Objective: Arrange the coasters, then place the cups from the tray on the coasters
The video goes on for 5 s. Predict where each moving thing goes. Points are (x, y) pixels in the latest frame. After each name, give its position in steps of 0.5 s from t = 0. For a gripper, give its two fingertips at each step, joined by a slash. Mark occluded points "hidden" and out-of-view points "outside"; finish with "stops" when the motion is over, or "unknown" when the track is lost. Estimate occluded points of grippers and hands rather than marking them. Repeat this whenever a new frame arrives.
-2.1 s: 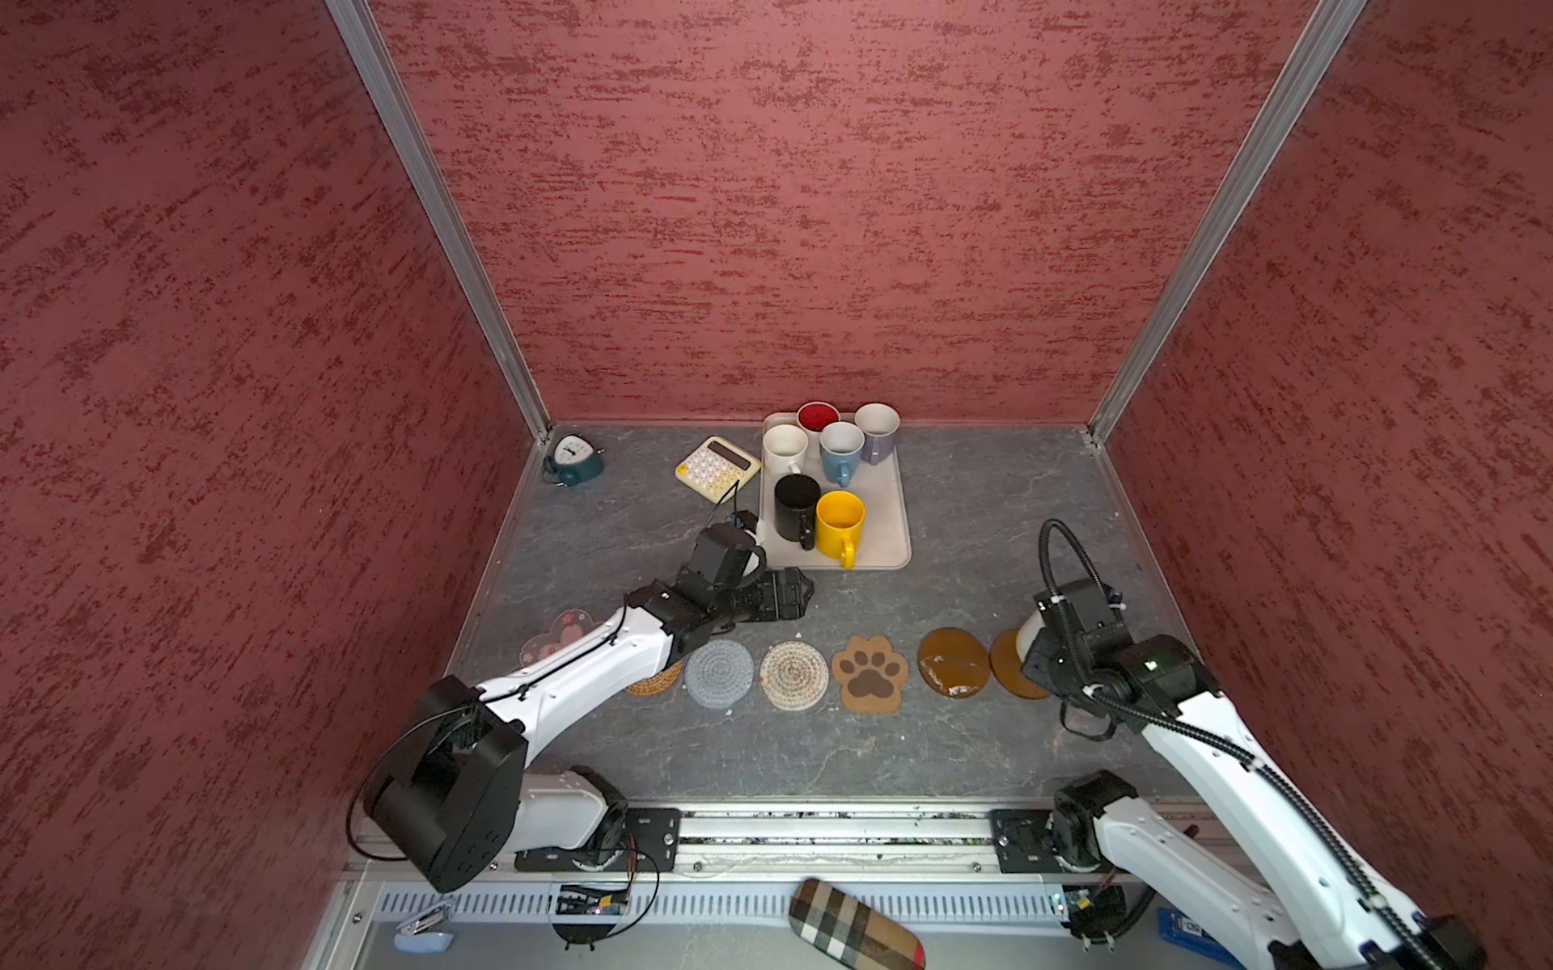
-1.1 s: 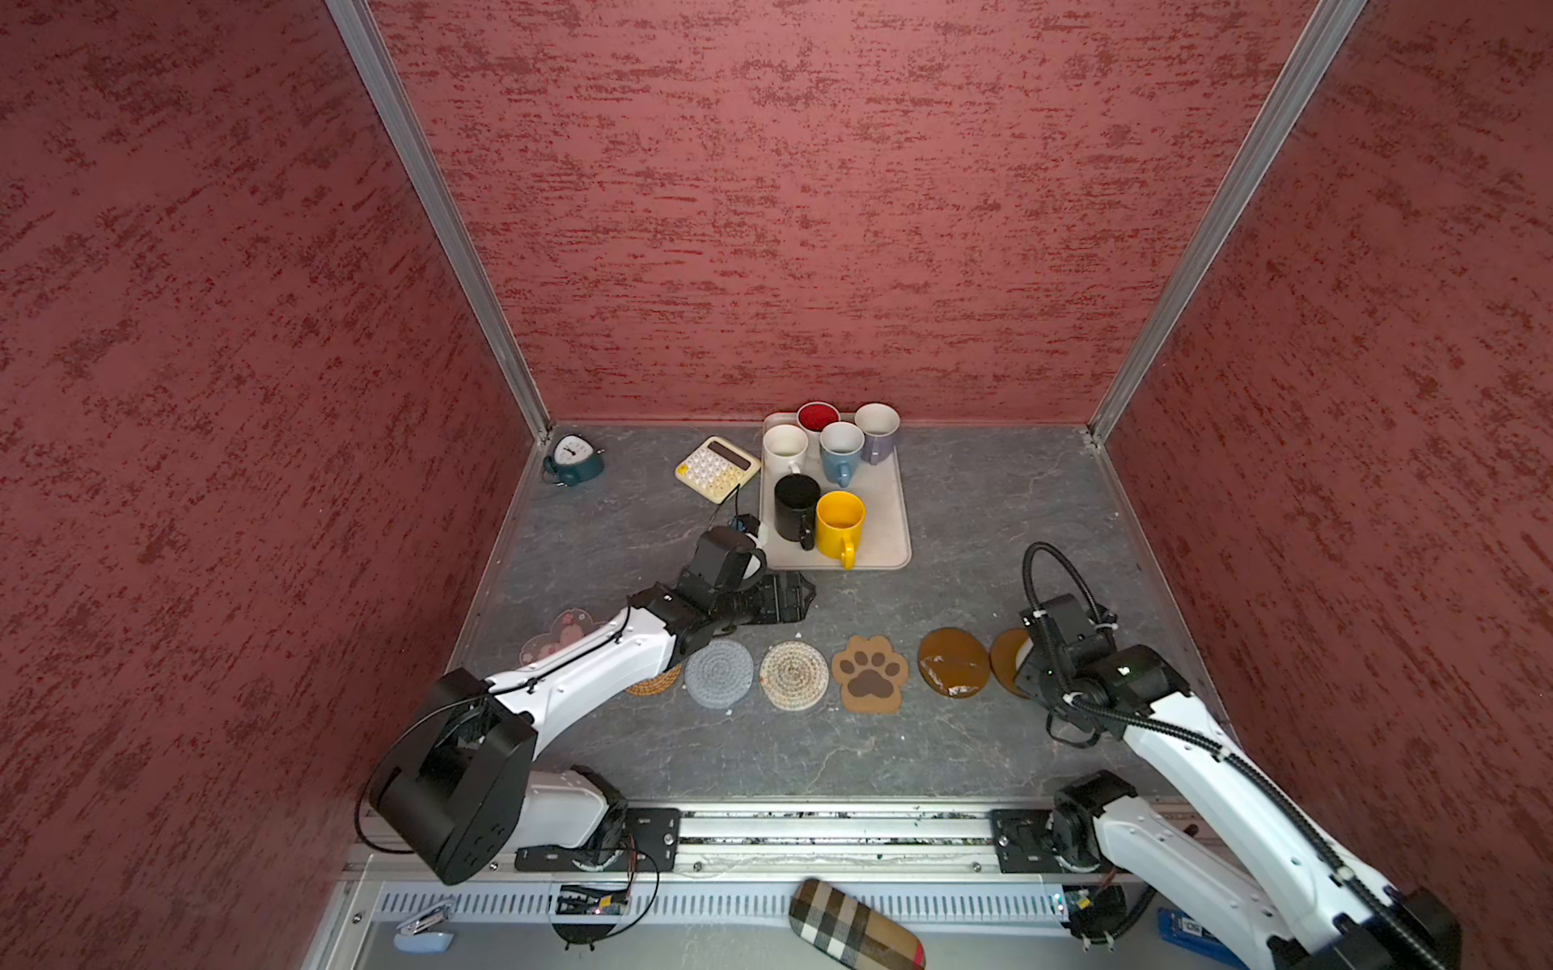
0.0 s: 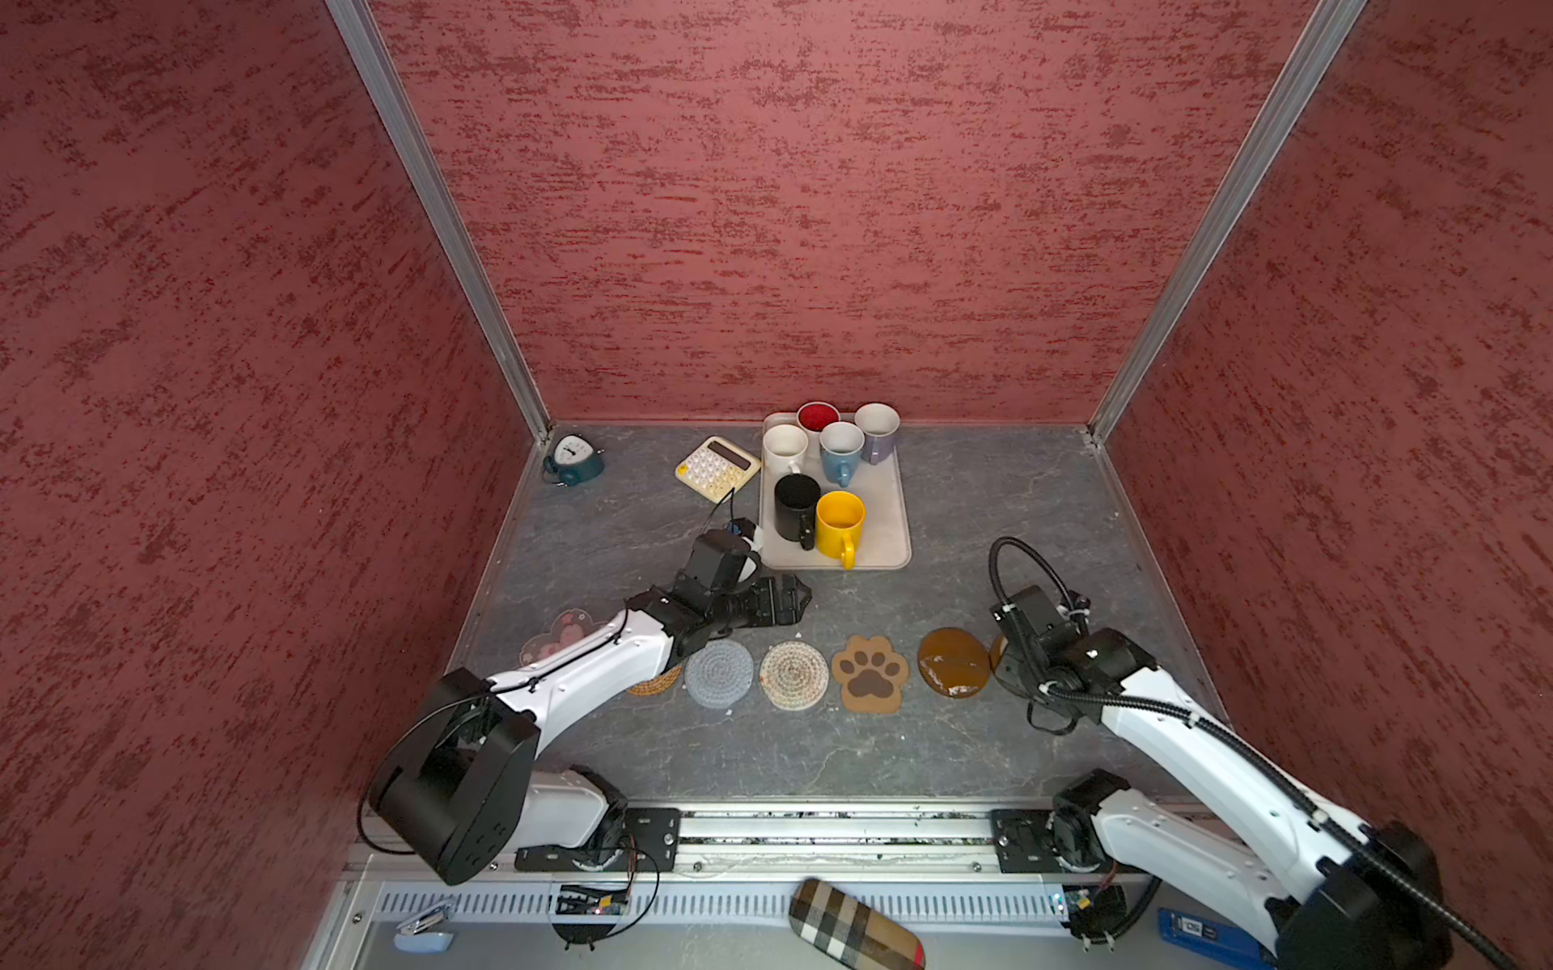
robot's left gripper: (760, 598)/(810, 596) (760, 597)/(810, 594) (759, 598)/(809, 594) (772, 582)/(827, 584) (782, 557)/(841, 560) (804, 550)/(860, 554) (827, 540)/(870, 544) (829, 546)/(863, 549) (812, 553)/(834, 556) stops
robot's right gripper: (1019, 669)/(1031, 676) (1014, 664)/(1032, 674) (1009, 657)/(1034, 672) (1023, 649)/(1048, 665) (1011, 587)/(1037, 598) (983, 518)/(1006, 528) (1015, 503)/(1033, 516) stops

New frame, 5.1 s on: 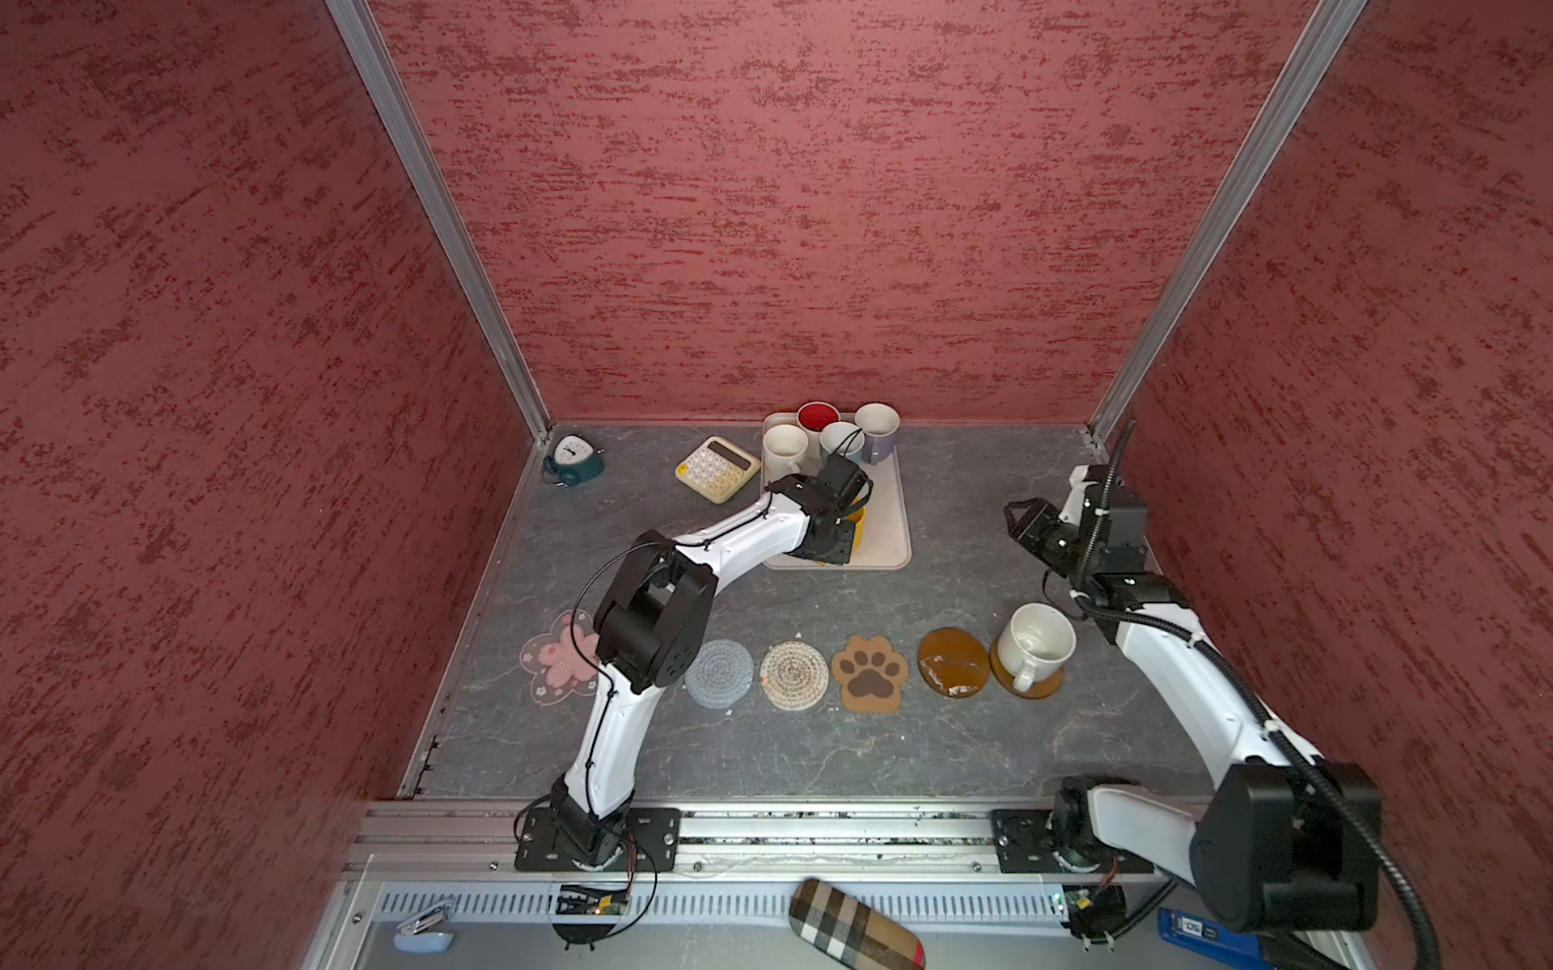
yellow mug: (840, 526) (840, 526) (840, 526) (853, 522) (877, 544) (903, 581) (929, 597) (950, 610) hidden hidden hidden
robot's left gripper: (818, 546)/(837, 550) (830, 544)/(837, 546) (829, 544)/(836, 546) (839, 542)/(846, 545) (846, 575)/(853, 579) (879, 604)/(886, 609) (899, 621)/(906, 627) (917, 641)/(926, 646) (924, 655)/(933, 660) (935, 666)/(943, 670) (943, 668)/(951, 672)
robot's right gripper: (1006, 506)/(1024, 520) (1000, 506)/(1018, 520) (980, 504)/(1009, 524) (983, 491)/(1019, 512) (1003, 495)/(1040, 520) (1017, 504)/(1053, 532) (1019, 505)/(1056, 533) (1020, 508)/(1056, 537) (1032, 511)/(1069, 547) stops

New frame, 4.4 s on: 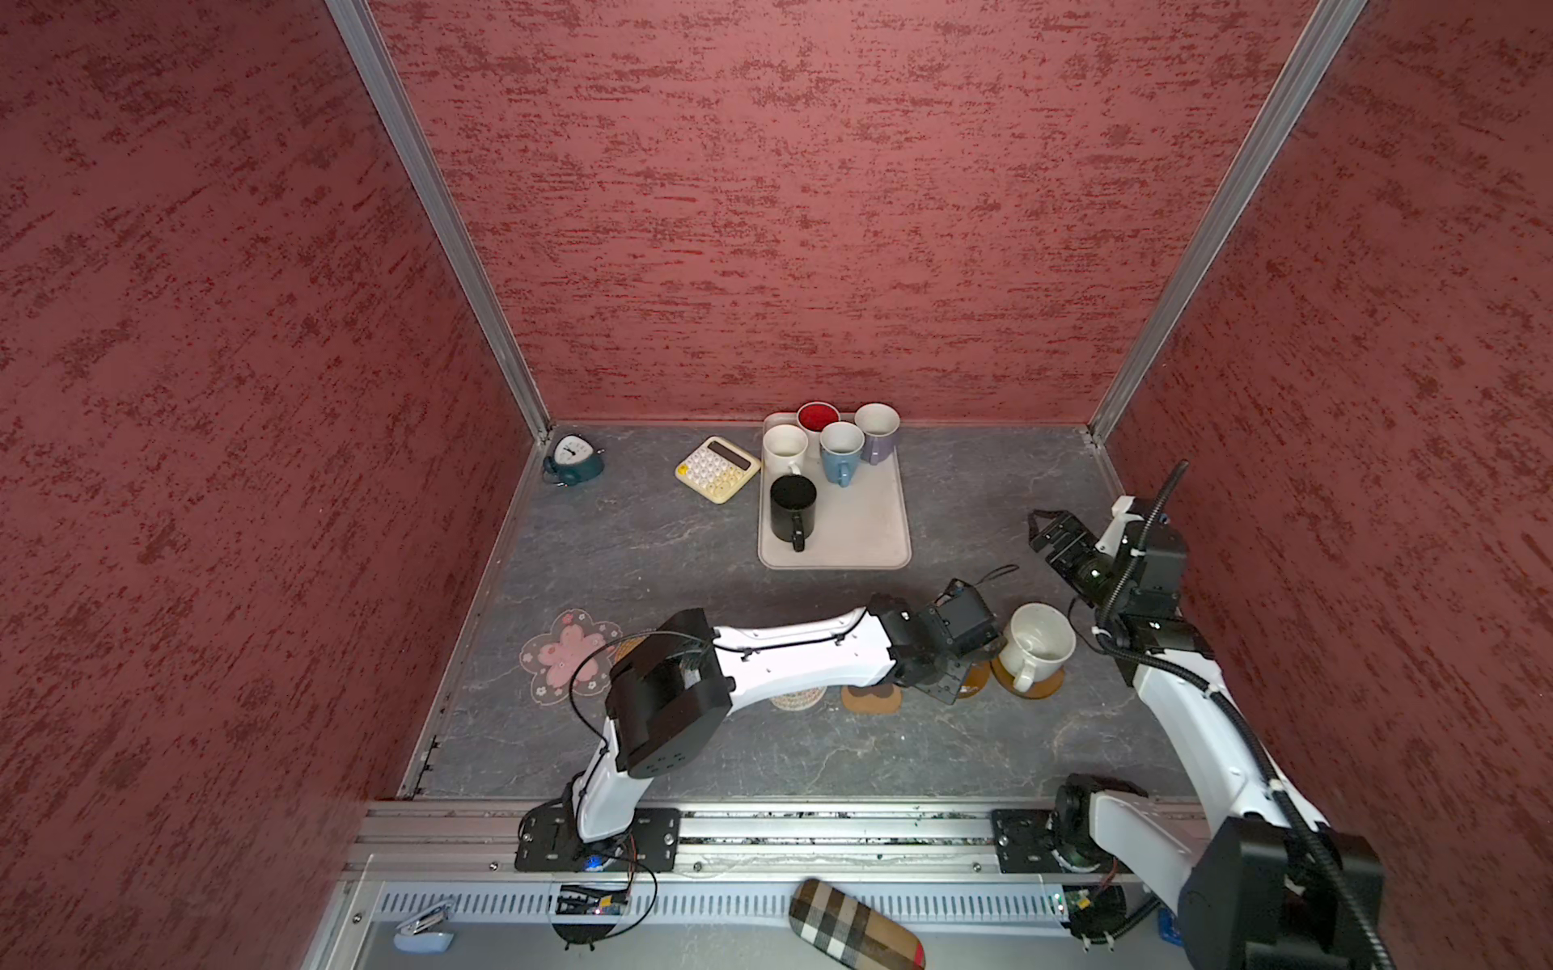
robot's left gripper: (933, 667)/(942, 671) (942, 669)/(950, 673) (947, 666)/(954, 671) (951, 675)/(959, 679) (950, 674)/(962, 680) (943, 667)/(970, 682) (933, 657)/(975, 682) (885, 608)/(947, 643) (779, 583)/(843, 599) (693, 614)/(754, 607) (683, 644)/(740, 630)
robot's right gripper: (1032, 514)/(1068, 550) (1032, 514)/(1068, 551) (1031, 516)/(1067, 553) (1030, 517)/(1067, 554) (1030, 518)/(1065, 554) (1030, 517)/(1065, 554) (1021, 516)/(1056, 549) (1004, 515)/(1039, 540) (914, 501)/(955, 510) (826, 499)/(867, 499) (797, 517)/(834, 513)

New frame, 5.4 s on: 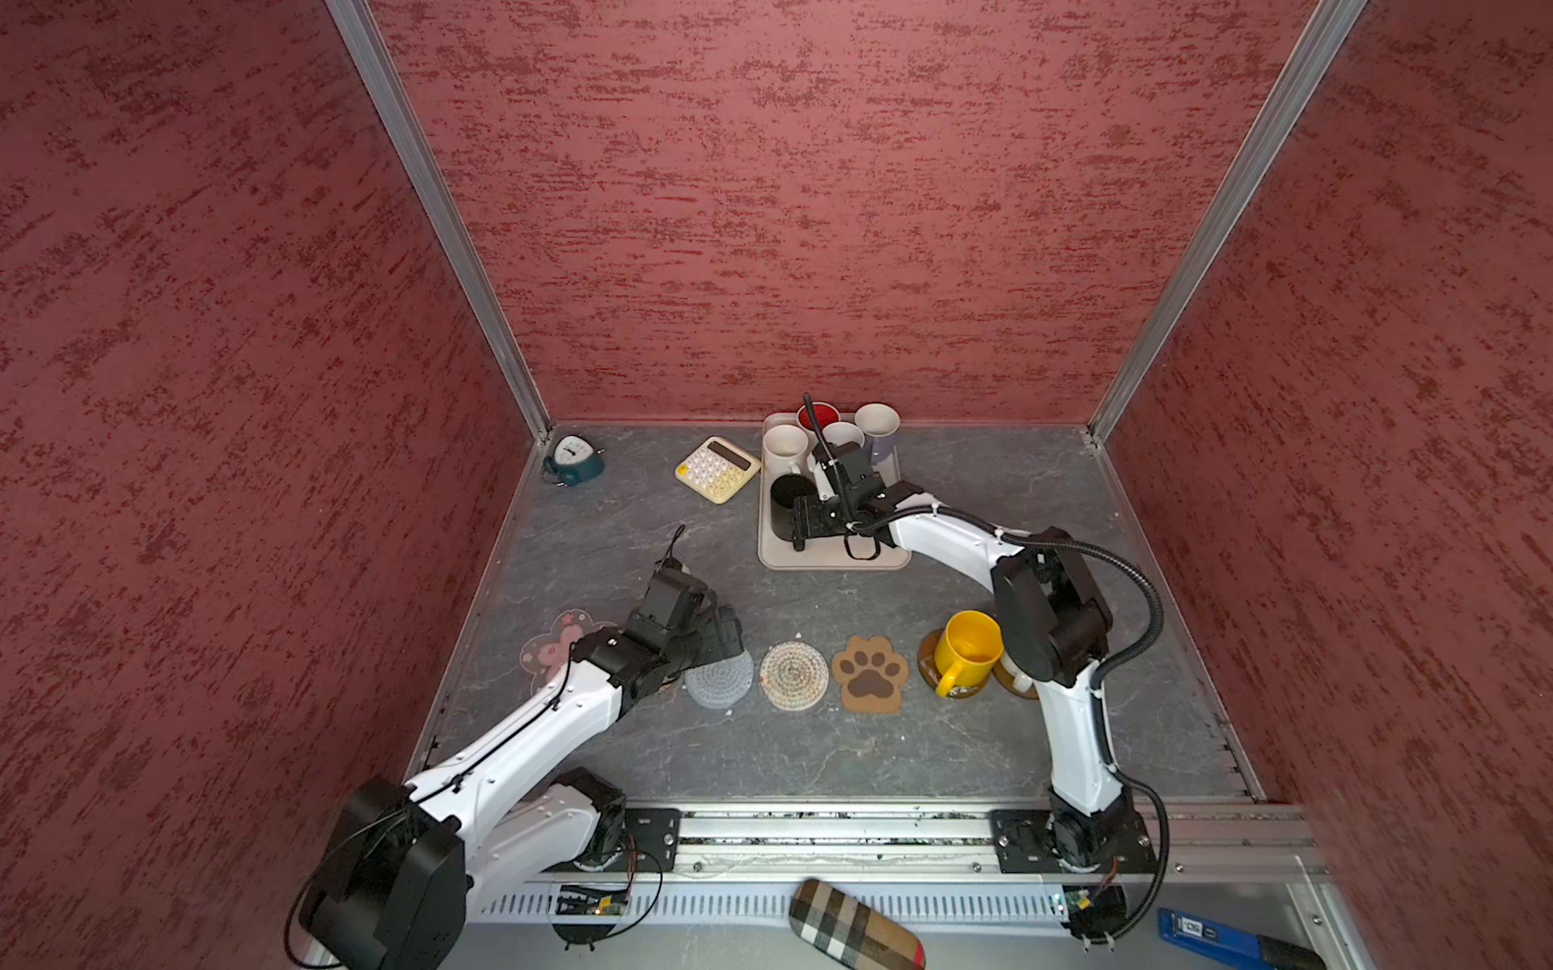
black mug: (793, 509) (791, 505) (794, 500) (799, 500) (803, 508) (820, 536) (849, 575) (868, 616) (872, 646) (874, 660) (874, 663)
robot's left gripper: (683, 643)/(739, 627) (681, 642)/(737, 626) (681, 643)/(737, 627) (679, 644)/(735, 629) (678, 629)/(735, 615) (686, 607)/(744, 594) (697, 590)/(754, 578) (709, 576)/(765, 565) (713, 570)/(770, 559) stops
robot's right gripper: (792, 519)/(822, 516) (790, 521)/(815, 518) (801, 523)/(816, 520) (804, 522)/(813, 520) (808, 535)/(816, 533) (830, 567)/(838, 564) (860, 611)/(868, 607) (880, 658)/(888, 653) (884, 690)/(892, 684) stops

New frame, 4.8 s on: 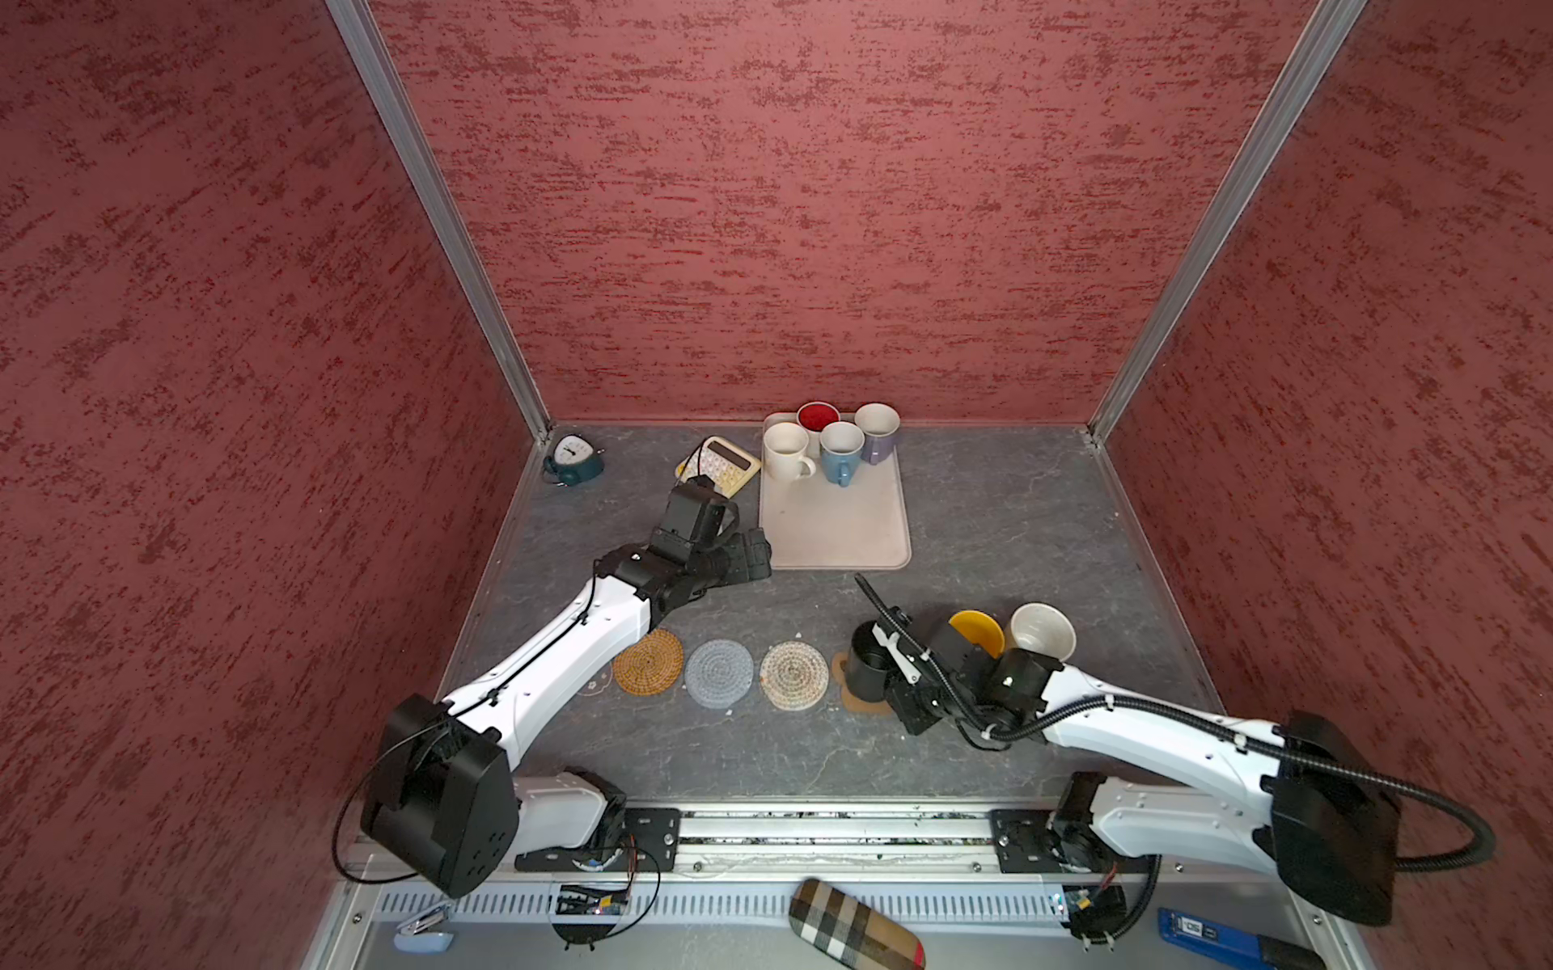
robot's left gripper: (712, 560)/(768, 550) (711, 564)/(768, 554) (710, 564)/(766, 555) (707, 557)/(768, 550) (709, 550)/(773, 544) (728, 493)/(787, 488) (756, 471)/(811, 467) (768, 468)/(820, 461) stops
robot's right gripper: (887, 699)/(895, 694) (876, 699)/(897, 686) (869, 693)/(901, 673) (862, 654)/(899, 633) (878, 589)/(926, 577) (888, 519)/(939, 521) (888, 476)/(939, 483) stops

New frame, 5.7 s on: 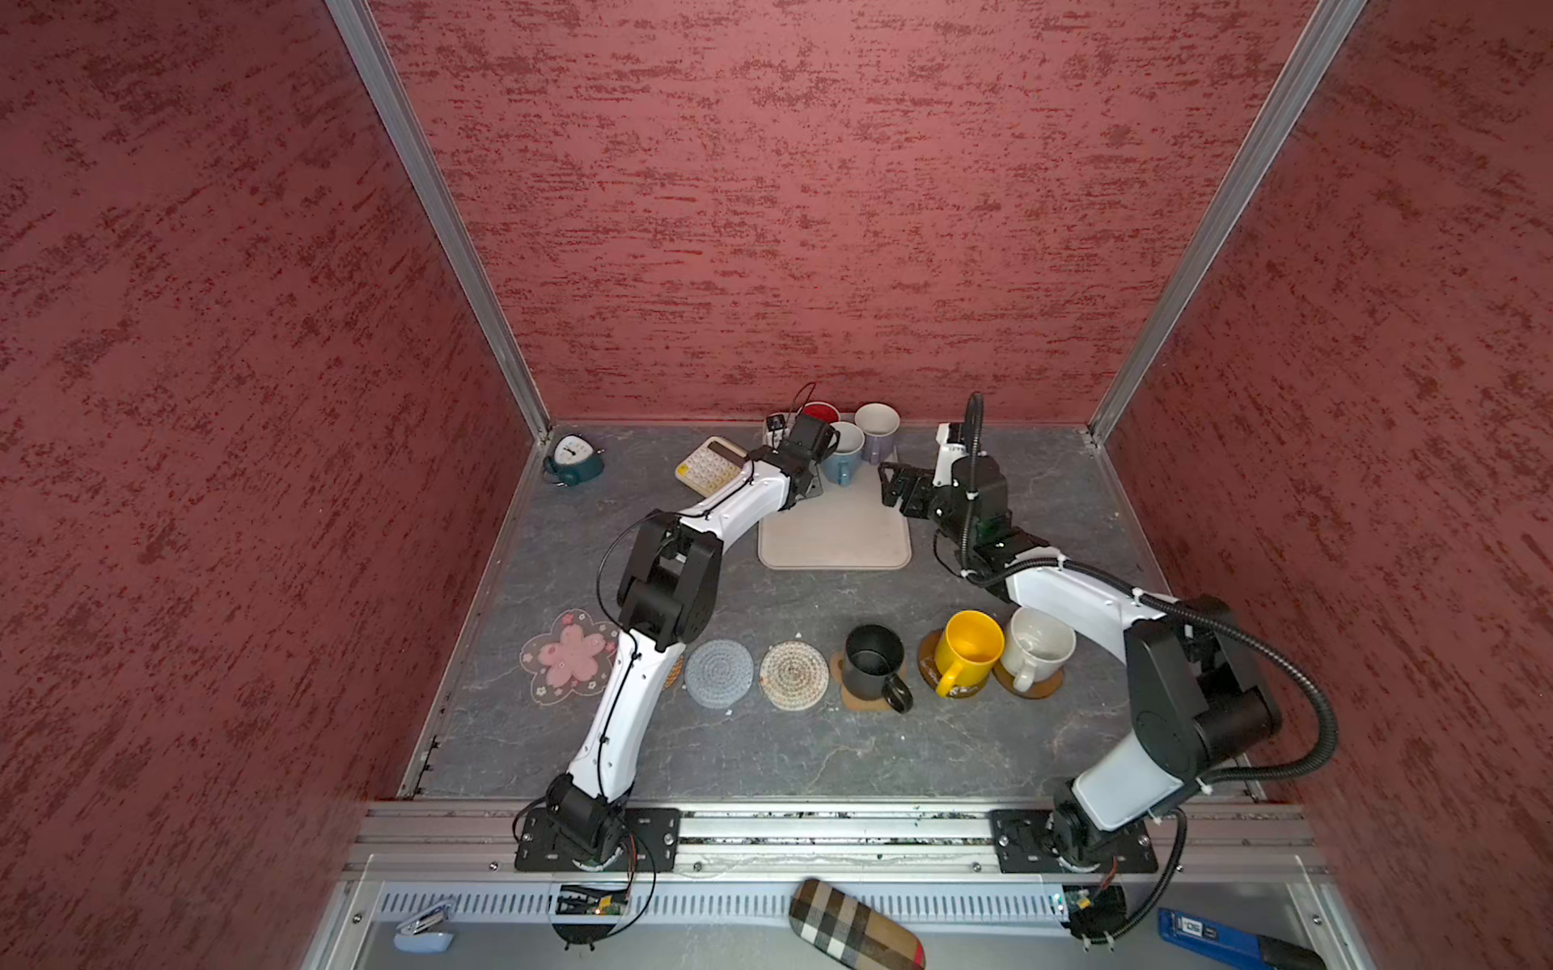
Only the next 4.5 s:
plain white mug: (786, 453) hidden hidden hidden hidden hidden hidden hidden (777, 554) (770, 600)
robot's left gripper: (773, 485)/(799, 479) (768, 482)/(796, 476) (780, 465)/(801, 461) (782, 470)/(795, 468) (784, 470)/(790, 469) (783, 469)/(790, 469) (783, 452)/(790, 452) (773, 529)/(781, 530) (756, 583)/(764, 585) (752, 635)/(759, 638)
robot's right gripper: (882, 466)/(928, 474) (881, 467)/(926, 475) (881, 467)/(926, 475) (879, 469)/(925, 477) (879, 469)/(924, 477) (877, 471)/(922, 478) (883, 469)/(929, 476) (895, 487)/(942, 491) (892, 505)/(938, 509) (890, 504)/(936, 508)

